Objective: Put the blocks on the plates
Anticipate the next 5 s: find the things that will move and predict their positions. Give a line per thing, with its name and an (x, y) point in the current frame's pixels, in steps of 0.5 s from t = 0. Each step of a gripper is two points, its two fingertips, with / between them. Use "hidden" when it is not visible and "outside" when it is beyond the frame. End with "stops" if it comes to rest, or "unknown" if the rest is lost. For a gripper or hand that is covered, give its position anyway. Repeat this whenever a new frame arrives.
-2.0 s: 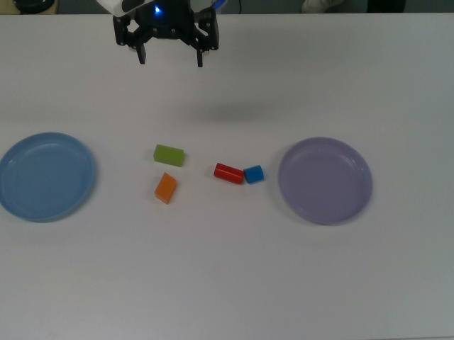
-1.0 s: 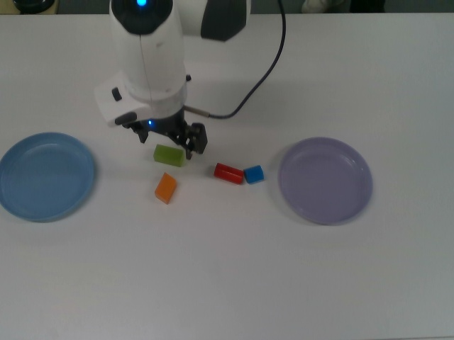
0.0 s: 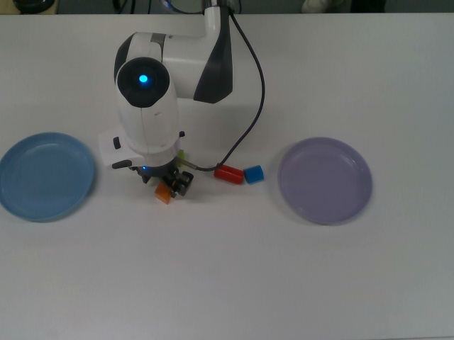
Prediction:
orange block: (166, 188) (148, 186) (90, 172) (41, 159) (44, 164) (38, 158) stops
green block: (169, 155) (169, 155) (169, 155) (169, 155) (169, 155) (169, 155) (169, 155) (169, 155) (169, 155) (169, 155) (152, 158)
gripper: (148, 181)/(175, 194) (155, 187)/(168, 194) (76, 167)/(90, 174) (28, 154)/(42, 162) (27, 154)/(50, 167) (51, 123)/(91, 140) (105, 115)/(150, 120) (119, 135)/(162, 135) (138, 148)/(178, 153) (153, 155)/(188, 158) (143, 162)/(171, 165)

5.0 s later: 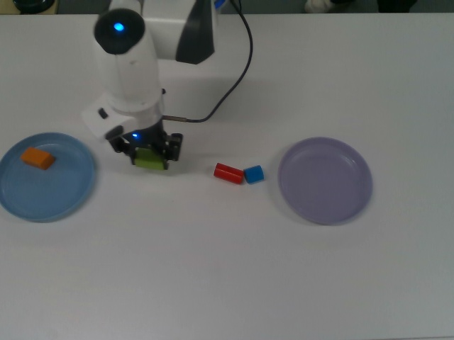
green block: (150, 159) (69, 164) (52, 174) (52, 183) stops
red cylinder block: (229, 174) (229, 174) (229, 174) (229, 174) (229, 174) (229, 174) (229, 174) (229, 174) (228, 175) (280, 170) (325, 165)
gripper: (139, 162)/(167, 166) (52, 163)/(80, 173) (37, 171)/(65, 182) (66, 175)/(106, 186) (165, 176)/(208, 178) (196, 187)/(229, 165) (217, 184)/(236, 153) (228, 181)/(238, 164) (226, 185)/(233, 174) (268, 180)/(278, 171) (327, 174)/(339, 168)

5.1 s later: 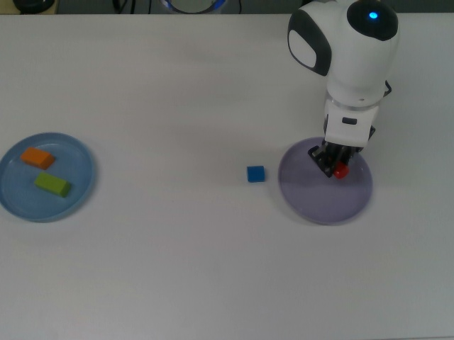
red cylinder block: (334, 164) (321, 173) (316, 177) stops
blue cube: (256, 174) (256, 174) (256, 174) (256, 174) (256, 174) (256, 174) (252, 175) (272, 176) (319, 176) (303, 187) (299, 189)
gripper: (329, 174)/(341, 167) (312, 180)/(332, 171) (275, 173)/(313, 161) (224, 163)/(264, 160) (227, 165)/(264, 162) (231, 173)/(264, 170) (240, 176)/(256, 175) (263, 177)/(281, 175) (309, 177)/(326, 174) (292, 178)/(328, 171) (272, 153)/(317, 148)

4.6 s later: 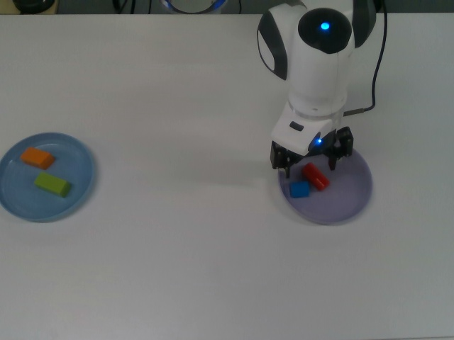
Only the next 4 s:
gripper: (289, 174)/(330, 166) (251, 140)/(296, 137) (153, 52)/(205, 57) (138, 32)/(192, 38) (138, 33)/(192, 39) (133, 33)/(187, 39) (117, 30)/(171, 37) stops

